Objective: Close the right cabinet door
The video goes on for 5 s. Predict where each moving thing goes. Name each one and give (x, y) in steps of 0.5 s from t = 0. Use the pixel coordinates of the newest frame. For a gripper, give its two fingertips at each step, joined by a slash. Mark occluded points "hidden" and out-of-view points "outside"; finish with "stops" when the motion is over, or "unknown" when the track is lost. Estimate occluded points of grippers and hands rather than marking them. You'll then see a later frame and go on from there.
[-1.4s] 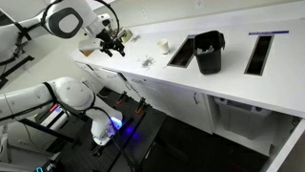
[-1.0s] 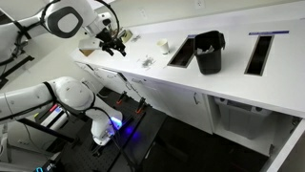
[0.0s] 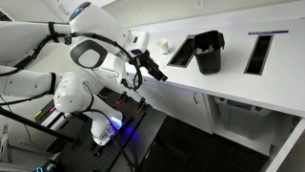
white cabinet door: (286, 155) (286, 155) (286, 155) (286, 155) (286, 155) (286, 155) (286, 155) (286, 155) (286, 155) (286, 155) (280, 155)
gripper: (166, 78)/(157, 67) (186, 92)/(179, 78) (188, 98)/(184, 83) (200, 120)/(204, 100) (224, 141)/(237, 120) (253, 166)/(275, 147) (259, 166)/(281, 146) (263, 168)/(281, 148) outside outside outside

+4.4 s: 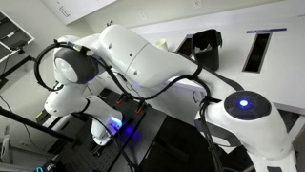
white cabinet door: (286, 155) (282, 156) (267, 153) (253, 149) (247, 139) (245, 130) (246, 128) (246, 127) stops
gripper: outside outside (263, 169)/(264, 168) (242, 147)/(242, 147) (232, 125)/(232, 125) (224, 115)/(224, 114) (219, 114)/(219, 114) (210, 122)/(210, 122) (198, 120)/(199, 120) (194, 124)/(196, 114) (194, 125)/(196, 114)

